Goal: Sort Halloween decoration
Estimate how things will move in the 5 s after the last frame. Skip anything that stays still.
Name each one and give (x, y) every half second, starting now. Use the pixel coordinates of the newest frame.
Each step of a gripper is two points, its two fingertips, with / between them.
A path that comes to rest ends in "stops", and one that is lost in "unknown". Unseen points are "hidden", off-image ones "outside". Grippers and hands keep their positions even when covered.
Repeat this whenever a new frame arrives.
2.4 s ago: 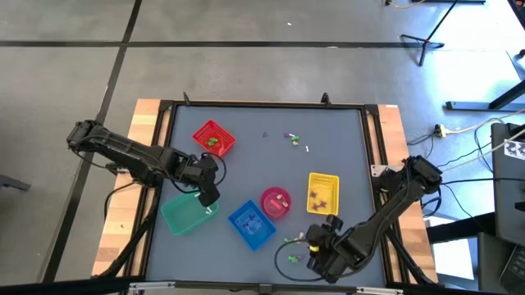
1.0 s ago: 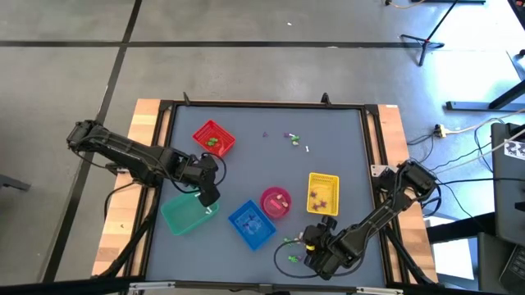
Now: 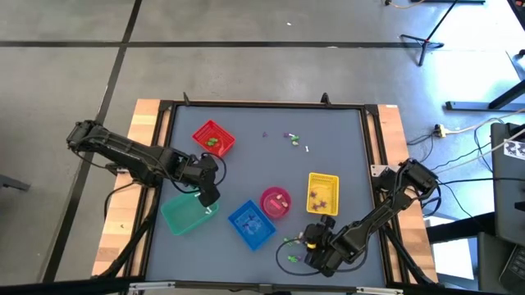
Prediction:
robot's left gripper: (211, 180)/(216, 188) (214, 180)/(218, 188) (214, 180)/(218, 188) (214, 180)/(218, 188) (214, 180)/(218, 188) (215, 178)/(219, 186) (241, 163)/(245, 171) (265, 139)/(268, 147) (289, 127)/(292, 135) (277, 113)/(279, 121) (271, 122)/(273, 129)
robot's right gripper: (303, 242)/(306, 234) (304, 241)/(305, 238) (305, 242)/(306, 239) (304, 243)/(305, 240) (310, 231)/(311, 228) (321, 200)/(322, 197) (330, 192)/(330, 189) (330, 181)/(330, 178) (338, 171)/(338, 168) (342, 166)/(342, 163) (342, 163)/(342, 160)

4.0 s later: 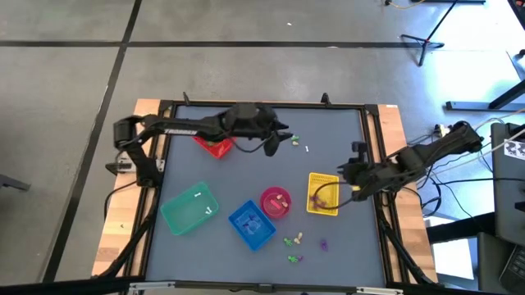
robot's left gripper: (289, 127)/(292, 135) (277, 113)/(279, 121) (271, 122)/(273, 129) (267, 126)/(268, 134) (268, 131)/(269, 139) (266, 132)/(266, 140) (265, 133)/(266, 140) (264, 133)/(265, 138) (264, 133)/(265, 137) stops
robot's right gripper: (338, 171)/(338, 168) (342, 166)/(342, 163) (342, 163)/(342, 160) (337, 161)/(337, 158) (322, 172)/(322, 169) stops

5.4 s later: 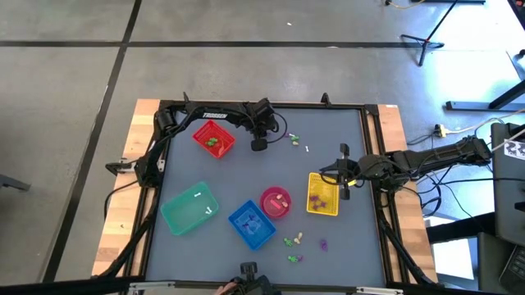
robot's left gripper: (265, 133)/(265, 134) (265, 132)/(265, 133) (265, 132)/(265, 133) (264, 129)/(265, 135) (266, 127)/(267, 133) (270, 129)/(272, 135) (270, 128)/(272, 134) (271, 127)/(274, 131) (265, 127)/(269, 131) (264, 130)/(268, 134) (262, 140)/(265, 145)

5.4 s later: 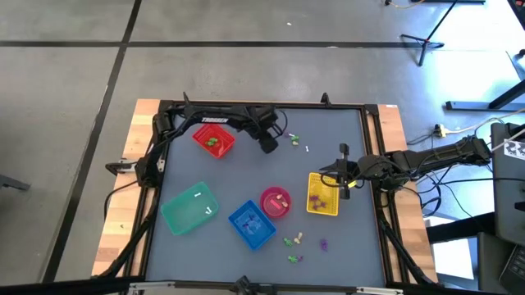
robot's left gripper: (265, 137)/(268, 141) (271, 124)/(275, 129) (267, 128)/(271, 132) (264, 135)/(268, 139) (262, 141)/(266, 145) (263, 136)/(268, 140) (260, 141)/(264, 145) (257, 145)/(262, 149) stops

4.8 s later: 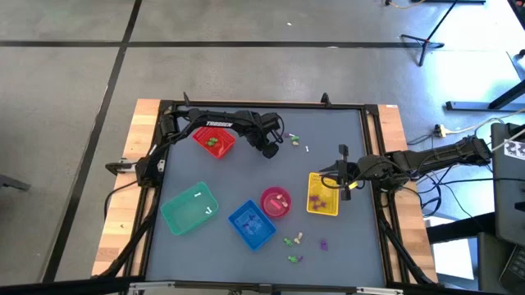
robot's left gripper: (260, 146)/(261, 147) (261, 147)/(261, 148) (263, 147)/(263, 147) (273, 154)/(273, 154) (272, 182)/(272, 182) (264, 213)/(264, 213) (256, 219)/(256, 219) (256, 213)/(257, 218) (255, 201)/(255, 208) (238, 197)/(239, 203) (239, 181)/(241, 186)
robot's right gripper: (319, 175)/(319, 172) (319, 175)/(319, 172) (319, 175)/(319, 172) (319, 175)/(319, 172) (319, 175)/(319, 172) (320, 179)/(319, 176) (320, 180)/(319, 177) (320, 180)/(319, 177) (320, 177)/(319, 173) (320, 168)/(321, 157) (311, 141)/(316, 134)

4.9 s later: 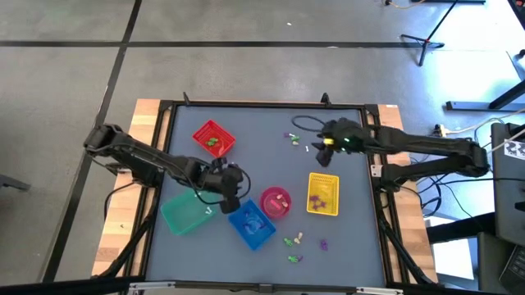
robot's right gripper: (311, 143)/(317, 136) (311, 140)/(317, 134) (309, 148)/(316, 143) (303, 151)/(310, 148) (304, 149)/(311, 146) (307, 152)/(314, 148) (303, 151)/(310, 147) (304, 154)/(311, 150) (307, 153)/(310, 152) stops

